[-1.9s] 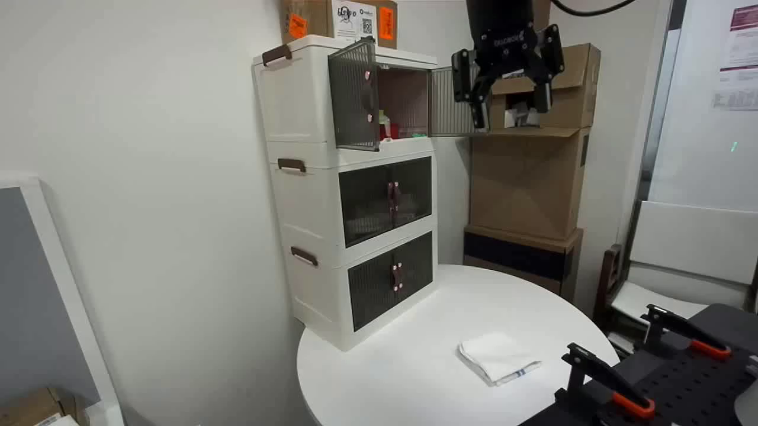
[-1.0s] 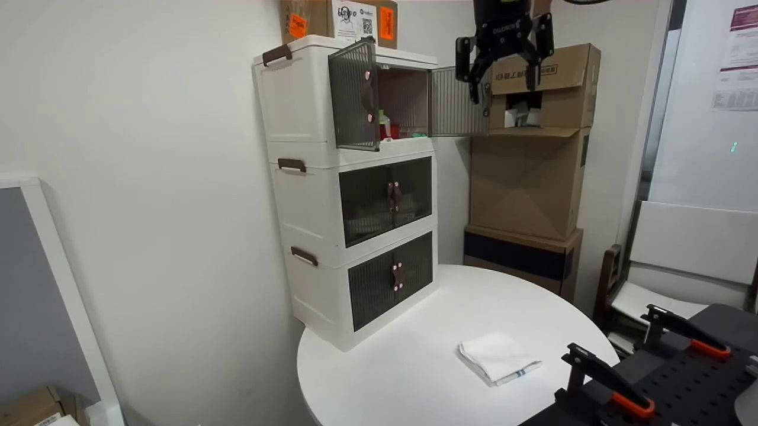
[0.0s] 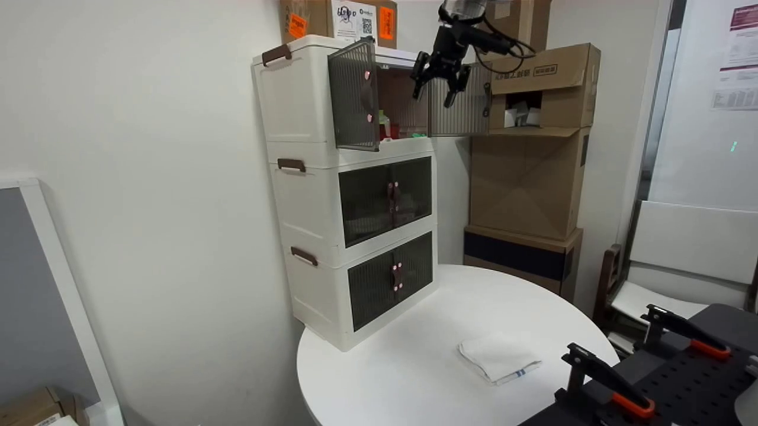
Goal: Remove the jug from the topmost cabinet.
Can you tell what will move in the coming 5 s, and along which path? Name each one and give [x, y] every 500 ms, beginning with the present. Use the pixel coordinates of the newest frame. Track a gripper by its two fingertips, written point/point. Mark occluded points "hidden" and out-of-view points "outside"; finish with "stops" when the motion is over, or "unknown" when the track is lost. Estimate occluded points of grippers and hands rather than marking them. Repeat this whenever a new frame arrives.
clear plastic jug: [378, 127] [378, 127] [378, 127] [378, 127] [378, 127] [378, 127] [378, 127] [383, 117] [389, 107] [395, 99] [410, 116]
gripper: [445, 107]/[418, 103] [440, 112]/[414, 107] [438, 112]/[412, 107] [414, 116]/[389, 111] [406, 125]/[383, 120] [393, 128]/[374, 122] [378, 129]/[371, 127] [377, 128]/[377, 128] [379, 108]/[379, 108] [387, 85]/[387, 85] [403, 105]/[403, 105]

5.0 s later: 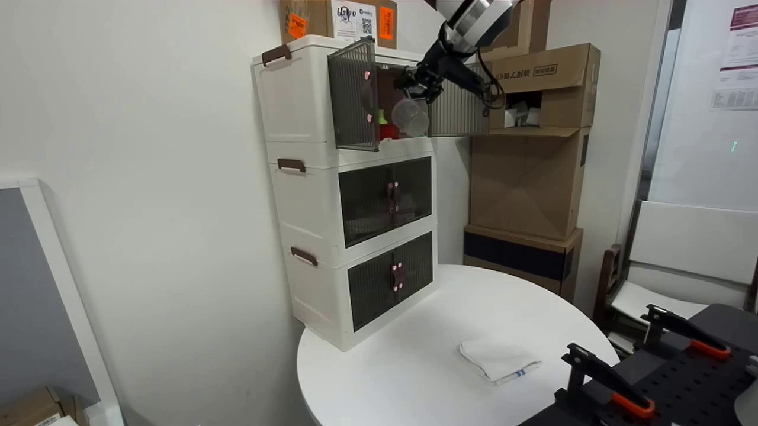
clear plastic jug: [410, 116] [430, 148] [464, 189] [487, 228] [473, 246] [467, 257] [465, 267] [471, 280] [474, 294] [478, 308] [476, 312]
gripper: [403, 105]/[403, 105] [422, 137]/[422, 137] [454, 175]/[454, 175] [479, 219]/[479, 219] [467, 236]/[467, 236] [461, 249]/[461, 249] [458, 260]/[458, 260] [466, 272]/[466, 272] [471, 286]/[471, 286] [477, 302]/[477, 302] [476, 307]/[474, 307]

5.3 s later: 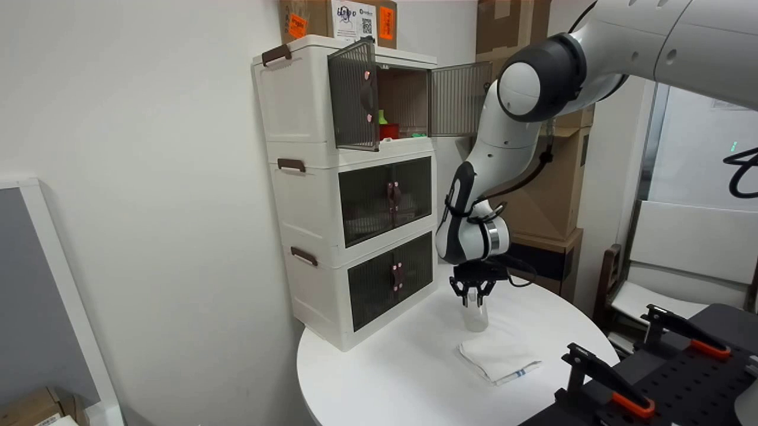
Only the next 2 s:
clear plastic jug: [475, 312] [448, 315] stops
gripper: [477, 304]/[467, 305] [459, 272]/[435, 271] [434, 219]/[410, 219] [421, 182]/[400, 183] [430, 147]/[406, 151]

